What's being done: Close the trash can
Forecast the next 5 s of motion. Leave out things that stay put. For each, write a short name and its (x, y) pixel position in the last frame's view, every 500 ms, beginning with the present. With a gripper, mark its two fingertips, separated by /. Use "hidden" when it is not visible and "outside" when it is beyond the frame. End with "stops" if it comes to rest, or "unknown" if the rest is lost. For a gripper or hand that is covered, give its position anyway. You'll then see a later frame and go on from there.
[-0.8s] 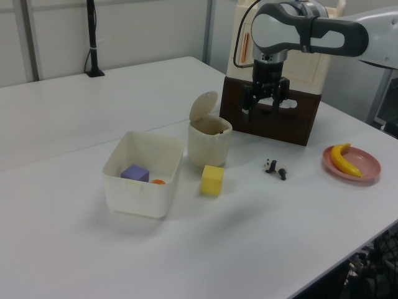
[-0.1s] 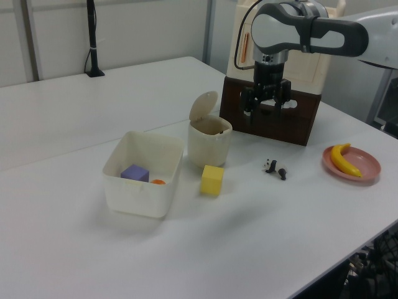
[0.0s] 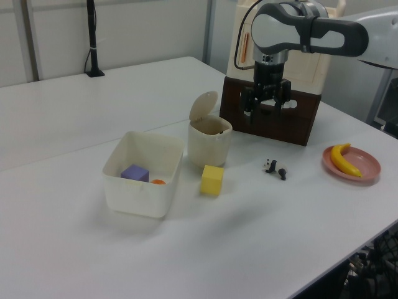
cream trash can lid: (203, 106) (203, 106) (203, 106) (203, 106) (203, 106) (203, 106) (203, 106) (203, 105) (205, 108) (211, 117) (211, 125)
gripper: (275, 116)/(250, 122) (275, 117)/(250, 123) (276, 118)/(251, 124) (266, 132)/(242, 138) (246, 124)/(235, 127) (224, 92)/(224, 92) (205, 87)/(205, 87) (203, 80)/(203, 80) (205, 94)/(204, 94) (208, 114)/(207, 114) (208, 130)/(208, 130)

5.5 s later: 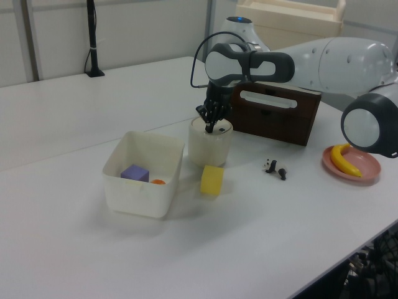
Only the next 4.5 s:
gripper: (208, 131)/(208, 131) (208, 131)/(208, 131) (208, 131)/(208, 131) (208, 131)/(208, 131) (215, 121)/(215, 121) (227, 113)/(227, 113) (217, 129)/(217, 129) (214, 130)/(214, 130) (224, 122)/(224, 122) (248, 121)/(232, 125)

